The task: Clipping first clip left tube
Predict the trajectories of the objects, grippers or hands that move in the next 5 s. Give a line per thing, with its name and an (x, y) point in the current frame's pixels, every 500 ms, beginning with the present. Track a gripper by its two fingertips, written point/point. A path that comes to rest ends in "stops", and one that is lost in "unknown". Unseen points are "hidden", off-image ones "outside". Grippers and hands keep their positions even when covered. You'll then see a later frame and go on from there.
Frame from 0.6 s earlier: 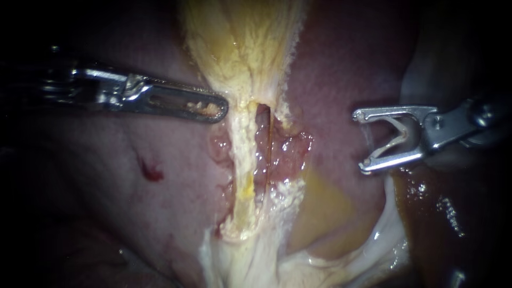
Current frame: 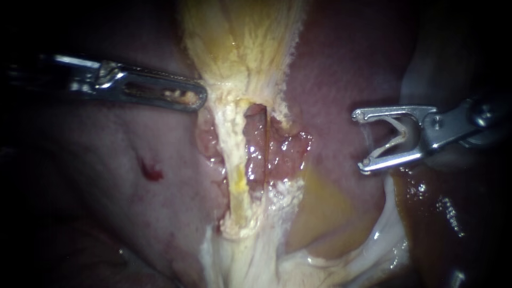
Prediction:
white surgical clip: (384, 139) (353, 154) (323, 170) (285, 184) (269, 188) (266, 189) (251, 198) (230, 209) (224, 214) (221, 222) (217, 225)
pale yellow duct: (236, 166) (232, 165) (229, 164) (229, 164) (230, 164) (230, 164) (228, 164) (224, 164) (222, 166) (219, 168) (217, 169)
left gripper: (206, 98)/(205, 90) (199, 95)/(197, 88) (191, 93)/(190, 86) (192, 93)/(191, 86) (194, 94)/(192, 87) (195, 94)/(193, 87) stops
right gripper: (354, 115)/(361, 169) (323, 130)/(330, 184) (293, 145)/(298, 200) (259, 161)/(261, 211) (247, 167)/(248, 214) (244, 169)/(246, 214) (227, 180)/(230, 226) (204, 194)/(209, 236) (195, 197)/(203, 243) (190, 208)/(200, 252) (186, 213)/(196, 250)

